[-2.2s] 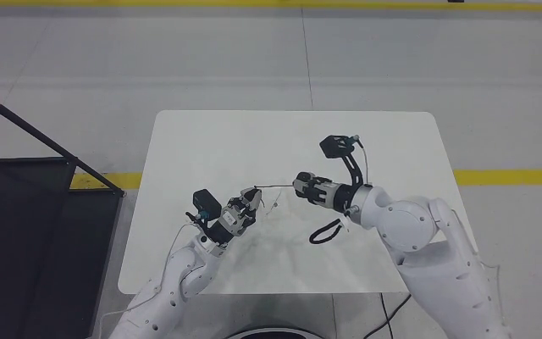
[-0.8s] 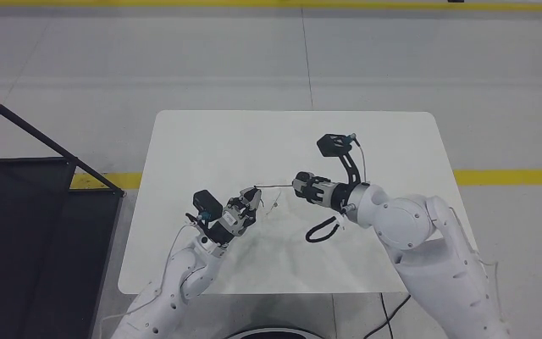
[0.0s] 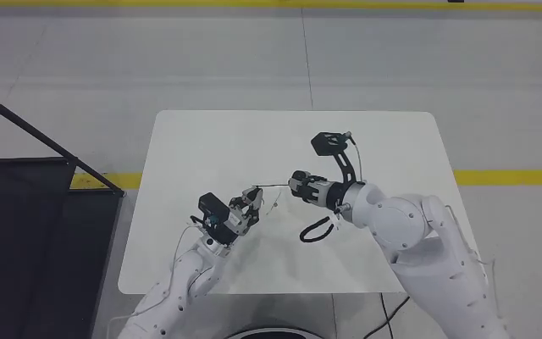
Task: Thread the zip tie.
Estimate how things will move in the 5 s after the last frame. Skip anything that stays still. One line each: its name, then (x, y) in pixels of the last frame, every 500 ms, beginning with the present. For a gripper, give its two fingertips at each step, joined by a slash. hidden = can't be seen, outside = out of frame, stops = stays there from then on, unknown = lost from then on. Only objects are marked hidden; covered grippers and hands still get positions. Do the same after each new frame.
robot's right gripper: (289, 181)/(290, 181) (293, 181)/(293, 181) (291, 186)/(291, 186) (291, 180)/(292, 180) (291, 181)/(292, 181) (291, 181)/(291, 181) (290, 180)/(290, 181) (285, 180)/(285, 180) (283, 180)/(283, 180) (281, 177)/(281, 177) (278, 184)/(279, 184)

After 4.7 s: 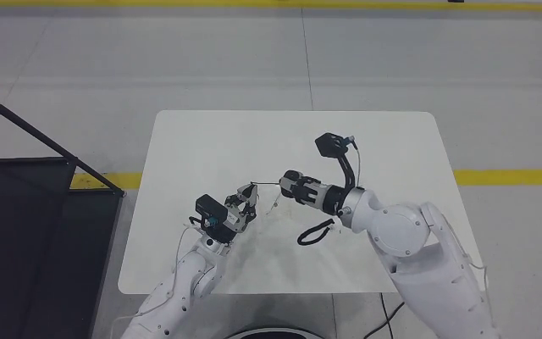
black zip tie: (268, 183) (266, 186) (265, 186) (264, 185) (264, 184) (264, 184) (265, 184) (267, 183) (274, 182) (282, 180) (279, 181)
robot's right gripper: (280, 180)/(281, 180) (277, 183)/(278, 183) (274, 181)/(275, 181) (270, 179)/(270, 179) (271, 180)/(271, 180) (275, 181)/(275, 181) (278, 182)/(278, 182) (279, 179)/(280, 180) (281, 173)/(282, 173) (298, 177)/(298, 177) (296, 178)/(296, 178)

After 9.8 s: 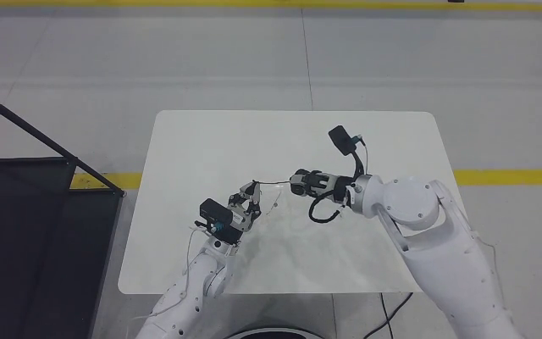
black zip tie: (276, 183) (276, 182) (276, 181) (275, 179) (274, 179) (272, 184) (271, 186) (271, 187) (268, 183) (261, 177) (263, 175)
robot's right gripper: (291, 179)/(291, 179) (289, 175)/(289, 175) (288, 176)/(289, 176) (287, 174)/(287, 175) (286, 177)/(286, 177) (287, 183)/(287, 183) (284, 184)/(285, 185) (286, 184)/(287, 184) (283, 180)/(288, 183) (293, 186)/(315, 196) (290, 194)/(306, 195)

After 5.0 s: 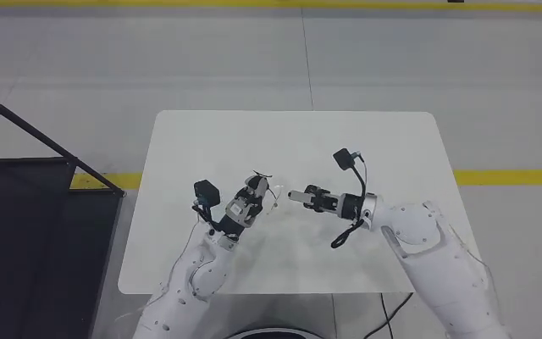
black zip tie: (266, 186) (266, 186) (267, 188) (267, 190) (268, 190) (270, 185) (273, 191) (274, 205) (269, 212) (266, 210) (266, 209)
black zip tie: (263, 175) (258, 172) (256, 172) (258, 174) (258, 174) (255, 165) (262, 175) (262, 187) (259, 194) (257, 192) (257, 189)
robot's left gripper: (264, 176)/(264, 176) (266, 178)/(266, 178) (263, 177)/(263, 177) (265, 179)/(265, 179) (265, 179)/(265, 179) (261, 178)/(271, 185) (250, 180)/(254, 183) (253, 187)/(251, 191) (263, 194)/(242, 188) (263, 194)/(235, 183) (265, 193)/(246, 186)
robot's right gripper: (290, 194)/(306, 195) (287, 202)/(300, 198) (274, 203)/(285, 195) (269, 199)/(273, 196) (271, 199)/(271, 198) (271, 196)/(271, 196) (280, 203)/(280, 203) (283, 220)/(283, 220) (277, 225)/(277, 225) (273, 224)/(273, 224) (273, 223)/(273, 223)

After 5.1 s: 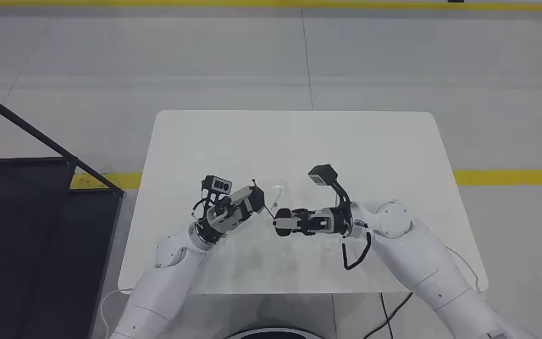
black zip tie: (266, 208) (268, 208) (271, 203) (283, 197) (298, 192) (304, 190) (297, 197) (282, 205) (281, 204) (286, 208) (286, 207)
black zip tie: (257, 189) (260, 190) (257, 189) (262, 194) (272, 201) (269, 204) (268, 203) (271, 191) (275, 185) (278, 189) (282, 188)
robot's left gripper: (265, 193)/(246, 186) (258, 190)/(254, 189) (255, 190)/(255, 189) (262, 195)/(262, 195) (267, 201)/(267, 201) (268, 203)/(268, 202) (267, 201)/(267, 201) (240, 187)/(214, 188) (220, 183)/(205, 193) stops
robot's right gripper: (274, 222)/(273, 222) (275, 221)/(275, 221) (278, 215)/(278, 214) (289, 204)/(288, 204) (300, 195)/(300, 194) (306, 193)/(306, 193) (302, 199)/(302, 199) (290, 219)/(290, 219) (284, 212)/(284, 211) (296, 216)/(297, 215) (293, 214)/(294, 214)

